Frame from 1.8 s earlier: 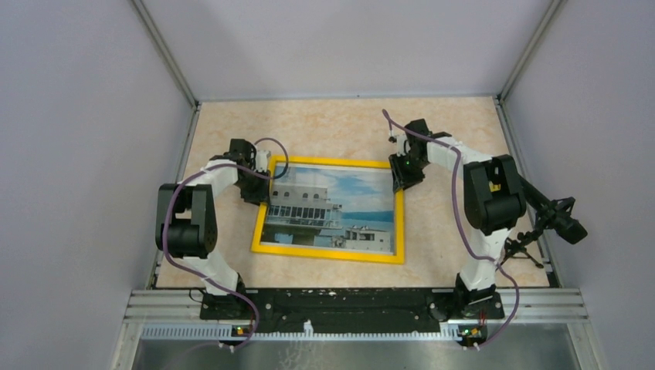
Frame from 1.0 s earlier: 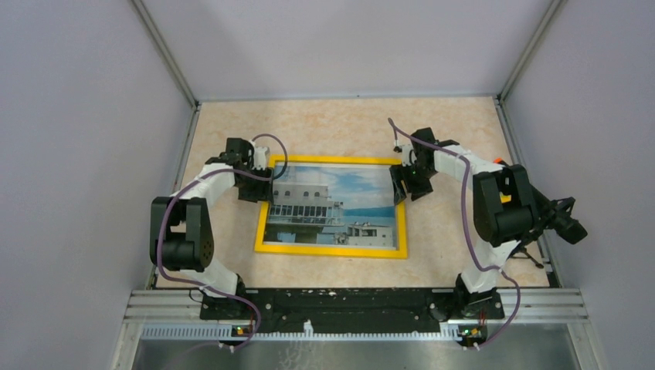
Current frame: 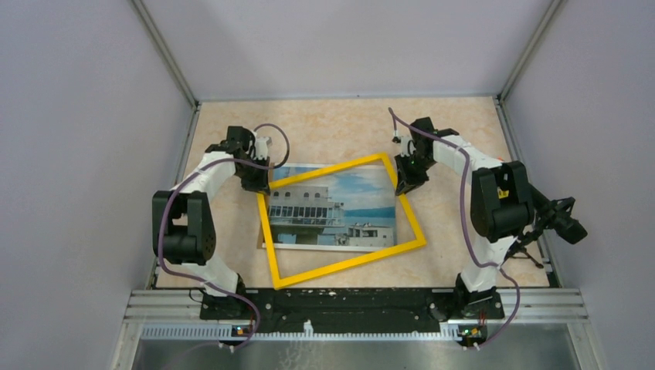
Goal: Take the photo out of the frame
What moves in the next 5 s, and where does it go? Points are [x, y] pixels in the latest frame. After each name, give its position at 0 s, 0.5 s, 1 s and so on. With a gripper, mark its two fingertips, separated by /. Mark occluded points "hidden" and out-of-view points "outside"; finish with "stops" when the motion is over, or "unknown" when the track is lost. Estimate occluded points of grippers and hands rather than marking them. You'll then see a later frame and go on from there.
yellow picture frame: [336, 217] [335, 215] [334, 210] [333, 202] [333, 197] [333, 193] [333, 188] stops
robot's left gripper: [270, 193]/[270, 193] [257, 203]/[272, 203] [265, 202]/[268, 202] [264, 187]/[268, 187] [267, 183]/[271, 183] [267, 177]/[271, 177] [258, 166]/[280, 168] [290, 191]/[296, 217] [307, 218]/[305, 246] [310, 226]/[306, 254] [309, 221]/[307, 246]
robot's right gripper: [400, 193]/[401, 193] [401, 198]/[402, 198] [400, 199]/[402, 198] [399, 193]/[401, 193] [398, 190]/[400, 191] [397, 188]/[399, 188] [391, 178]/[403, 177] [393, 178]/[410, 172] [395, 193]/[412, 187] stops

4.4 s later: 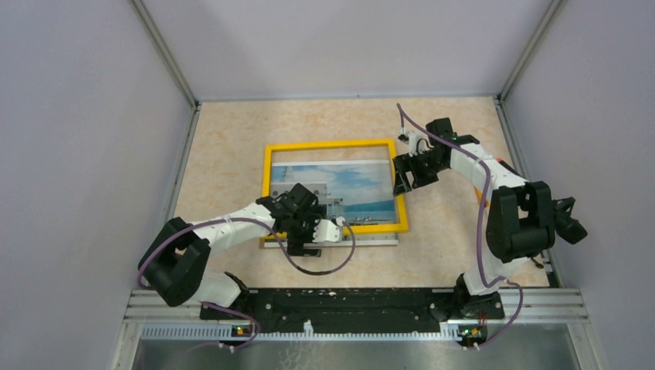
yellow picture frame: [333, 187] [334, 184] [334, 182] [335, 181] [335, 181] [335, 180] [336, 179] [338, 175] [341, 171] [341, 168] [341, 165]
photo of seaside building: [332, 202] [332, 200] [333, 198] [333, 197] [333, 197] [333, 197] [334, 195] [336, 190] [338, 186] stops
robot's left gripper: [310, 226]/[306, 253] [309, 220]/[307, 247] [308, 218]/[308, 237] [309, 204]/[310, 230] [313, 210]/[313, 237] [314, 210]/[314, 237] [315, 210]/[316, 235] [317, 202]/[320, 221] [322, 181]/[329, 204] [342, 201]/[344, 226] [343, 200]/[345, 219]
robot's right gripper: [395, 193]/[412, 187] [395, 193]/[412, 187] [395, 193]/[411, 187] [395, 194]/[411, 188] [397, 200]/[412, 194] [397, 200]/[413, 194] [398, 200]/[413, 194] [398, 200]/[413, 194] [400, 201]/[415, 196] [404, 204]/[419, 200] [405, 205]/[420, 201]

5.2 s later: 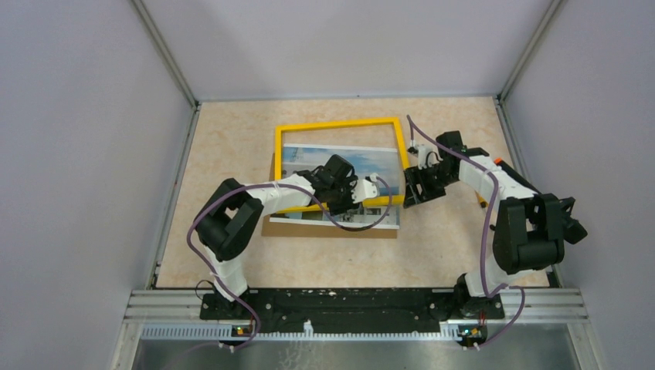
photo of seaside building: [339, 185] [339, 185] [339, 185] [339, 185] [339, 185] [339, 185] [339, 185] [340, 186] [341, 188] [342, 194] [343, 211]
robot's left gripper: [343, 196]/[345, 211] [341, 192]/[345, 215] [341, 201]/[343, 226] [351, 221]/[350, 234] [353, 233]/[353, 237] [357, 233]/[356, 236] [358, 230]/[357, 237] [350, 219]/[349, 237] [343, 215]/[343, 223] [343, 229]/[343, 229] [346, 222]/[346, 222]
robot's right gripper: [405, 206]/[419, 201] [400, 218]/[409, 217] [400, 223]/[407, 226] [399, 220]/[406, 223] [394, 221]/[397, 223] [395, 217]/[397, 218] [394, 220]/[394, 220] [392, 216]/[392, 216] [393, 222]/[393, 222] [393, 209]/[401, 215] [401, 195]/[412, 195]

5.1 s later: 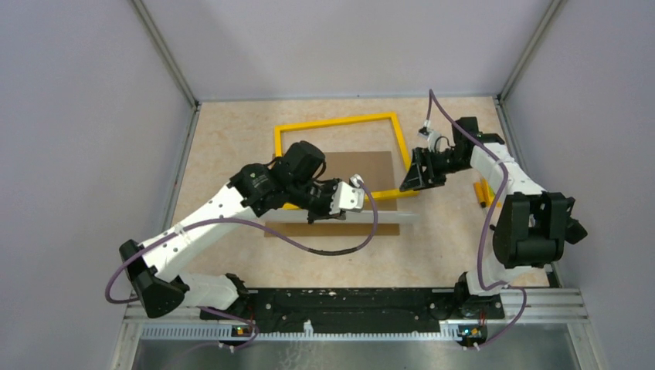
photo of seaside building: [343, 214] [326, 152] [338, 91] [338, 149] [339, 160] [340, 173] [339, 188] [337, 186] [332, 161] [331, 162] [332, 172]
robot's left gripper: [345, 218]/[345, 218] [318, 124]/[318, 124] [330, 82]/[330, 82] [347, 170]/[347, 170] [352, 193]/[352, 193] [349, 206]/[349, 206] [338, 230]/[338, 230] [339, 214]/[339, 214] [345, 184]/[345, 184] [348, 198]/[348, 198] [343, 218]/[343, 218]
robot's right gripper: [401, 189]/[413, 189] [403, 158]/[419, 158] [410, 156]/[429, 157] [415, 164]/[435, 165] [416, 168]/[436, 169] [416, 172]/[436, 173] [416, 177]/[435, 178] [415, 178]/[433, 179] stops

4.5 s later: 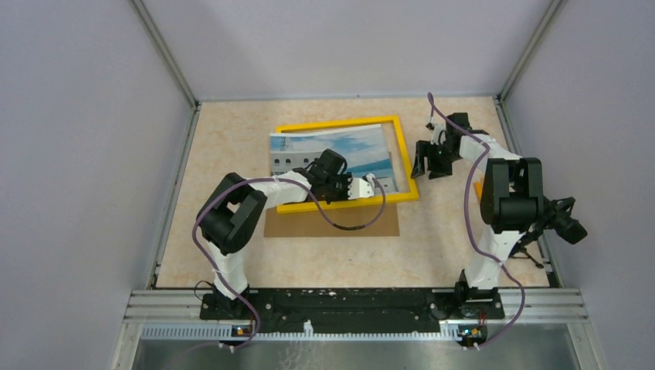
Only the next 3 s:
yellow picture frame: [343, 163] [343, 171] [343, 180] [343, 185] stops
photo of seaside building: [331, 162] [332, 172] [333, 182] [335, 187] stops
robot's left gripper: [346, 195]/[346, 195] [344, 215]/[344, 215] [343, 223]/[343, 223] [350, 220]/[350, 220] [351, 204]/[347, 223] [333, 157]/[340, 186] [251, 99]/[275, 111]
robot's right gripper: [413, 176]/[429, 177] [414, 178]/[430, 179] [411, 181]/[426, 181] [409, 183]/[414, 183] [406, 182]/[419, 182] [406, 136]/[429, 130] [416, 112]/[444, 103]

